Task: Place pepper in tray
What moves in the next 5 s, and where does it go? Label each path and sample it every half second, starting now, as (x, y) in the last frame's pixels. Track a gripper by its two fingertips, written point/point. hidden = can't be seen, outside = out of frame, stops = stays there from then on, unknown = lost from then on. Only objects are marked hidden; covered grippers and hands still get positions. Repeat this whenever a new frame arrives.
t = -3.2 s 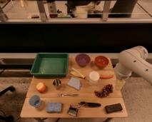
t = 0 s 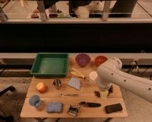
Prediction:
robot's right gripper: (103, 97)/(96, 80) (103, 97)/(96, 80) (103, 94)/(95, 78) (99, 86)/(92, 71) (101, 78)/(95, 64) (108, 78)/(103, 64) (106, 80)/(103, 67) (106, 80)/(103, 68) (105, 81)/(103, 70) (106, 82)/(103, 70) (106, 82)/(104, 72)

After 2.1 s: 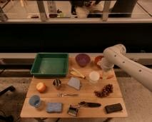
robot's right gripper: (102, 78)/(96, 64) (109, 78)/(105, 65) (106, 80)/(103, 68) (106, 81)/(103, 69) (106, 81)/(103, 70) (106, 82)/(103, 70) (106, 82)/(103, 72) (106, 82)/(104, 73) (105, 80)/(104, 76) (104, 78)/(104, 77) (103, 76)/(103, 75)

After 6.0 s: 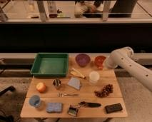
orange-red pepper: (105, 67) (93, 73) (81, 80) (69, 86) (66, 82) (64, 79) (61, 75) (58, 71) (57, 69) (57, 68) (56, 67)
robot's right gripper: (104, 66)/(104, 65) (98, 73)/(97, 72) (85, 77)/(84, 76) (71, 84)/(70, 83) (60, 83)/(59, 82) (56, 74)/(56, 73) (56, 73)/(55, 72) (55, 70)/(55, 70) (55, 68)/(55, 67) (54, 67)/(53, 66) (53, 65)/(53, 65)

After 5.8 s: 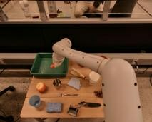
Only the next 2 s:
robot's right gripper: (54, 64)/(53, 63) (54, 64)/(54, 63) (55, 64)/(55, 63) (53, 64)/(50, 59) (57, 69)/(50, 58)

